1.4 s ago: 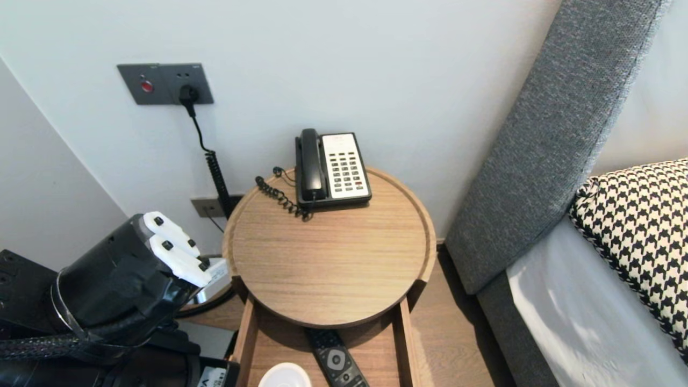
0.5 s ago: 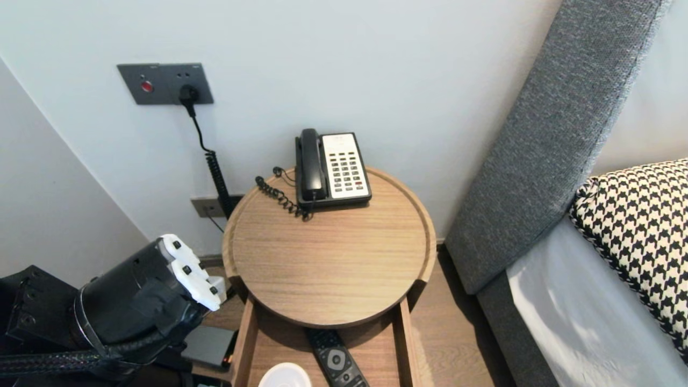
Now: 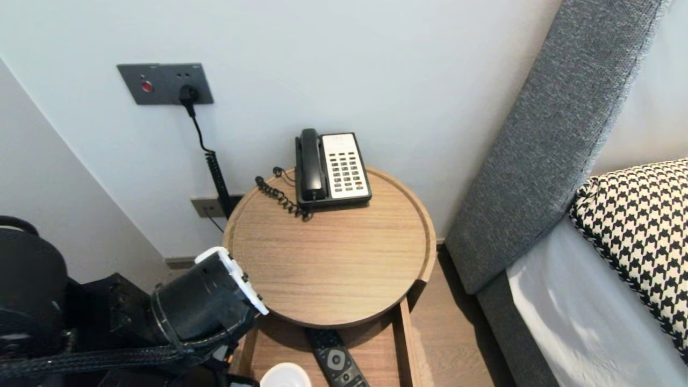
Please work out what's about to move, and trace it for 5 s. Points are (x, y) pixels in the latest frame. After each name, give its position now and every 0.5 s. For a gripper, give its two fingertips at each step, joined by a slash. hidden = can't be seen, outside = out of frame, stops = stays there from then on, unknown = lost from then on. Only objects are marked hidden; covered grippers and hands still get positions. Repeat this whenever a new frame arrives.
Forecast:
robot's left gripper: outside outside (254, 378)/outside (256, 373)/outside (264, 375)/outside outside outside outside stops

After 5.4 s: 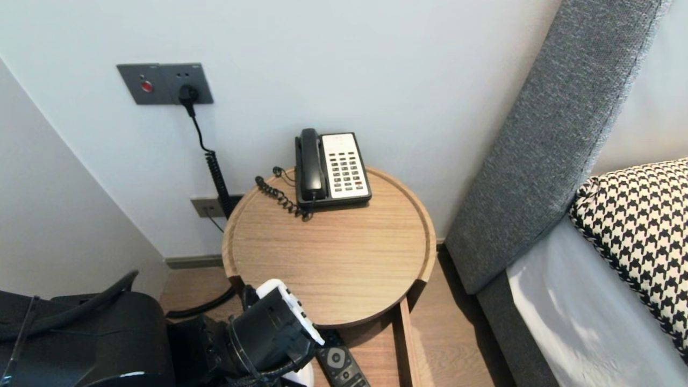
round white device: (287, 374) (284, 368) (280, 357) (278, 325) (274, 298) (283, 273) (293, 258) stops
robot's left gripper: outside (255, 384)/outside (253, 376)/outside (251, 346)/(302, 358) (245, 311)/(296, 315) (259, 285)/(310, 288) (281, 263)/(327, 263) (276, 268)/(320, 269) (274, 271)/(318, 274) (269, 272)/(324, 275) (259, 259)/(322, 260)

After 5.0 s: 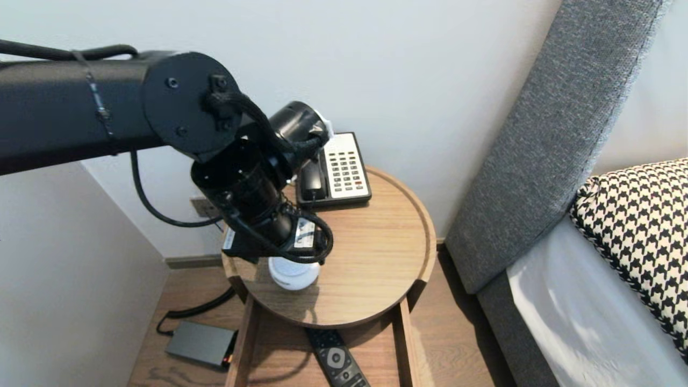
robot's left gripper: (259, 259)/(322, 260) (223, 272)/(265, 270) (165, 386)/(167, 386) outside (180, 375)/(181, 375) (264, 325)/(265, 325) (303, 346)/(304, 346) (321, 365)/(323, 365) (325, 378)/(333, 379) (311, 382)/(358, 386) (316, 369)/(374, 371)

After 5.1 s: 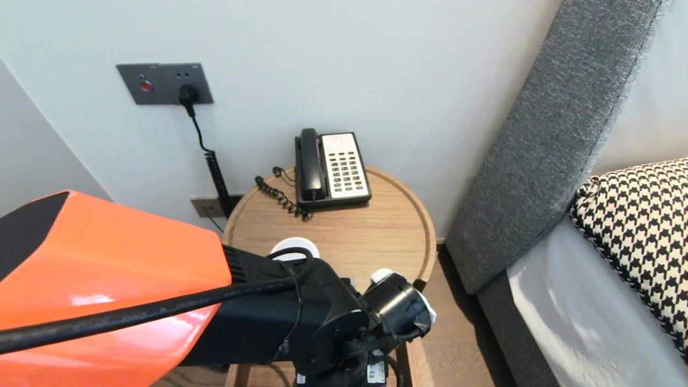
robot's left gripper: (316, 367)/(375, 368) (305, 349)/(364, 341) (304, 350)/(365, 341) (299, 349)/(362, 341) (289, 367)/(356, 363) (291, 374)/(357, 369) (295, 372)/(358, 366) (297, 362)/(358, 352) (296, 361)/(355, 351) (294, 364)/(354, 355) (301, 364)/(351, 356)

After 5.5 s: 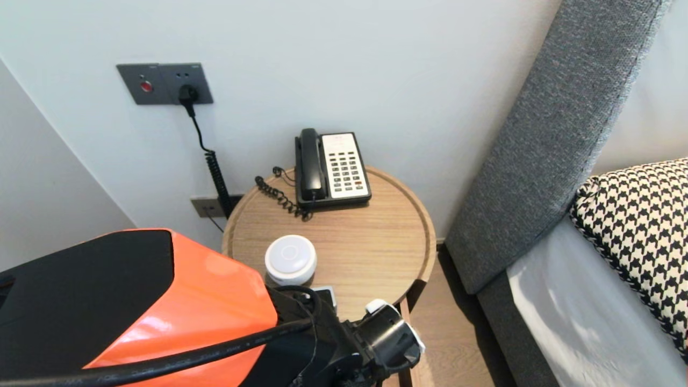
robot's left gripper: (313, 362)/(340, 357) (312, 355)/(340, 350) (309, 341)/(337, 336) (305, 338)/(333, 333) (304, 339)/(332, 333) (307, 338)/(335, 335) (312, 332)/(340, 330) (314, 332)/(343, 334) (321, 337)/(348, 346) (329, 333)/(355, 347) (332, 338)/(355, 356)

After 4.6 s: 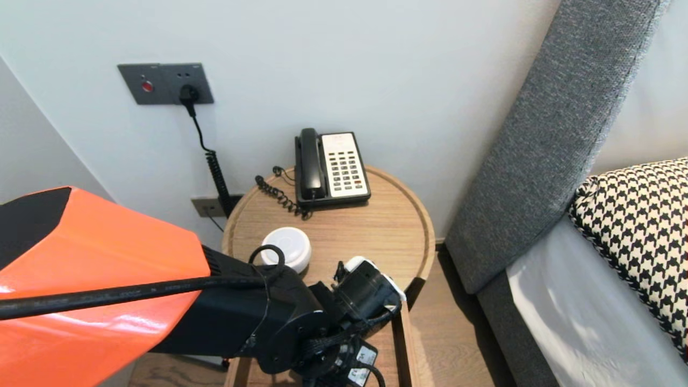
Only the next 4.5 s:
black remote control: hidden hidden hidden hidden hidden hidden hidden (361, 347) (363, 330) (365, 312)
robot's left gripper: (331, 335)/(355, 350) (332, 338)/(355, 357) (338, 338)/(360, 360) (345, 351)/(365, 377) (350, 362)/outside (358, 353)/(378, 382) (364, 336)/(384, 362) (371, 334)/(380, 344) (374, 326)/(383, 336) (377, 302)/(387, 312)

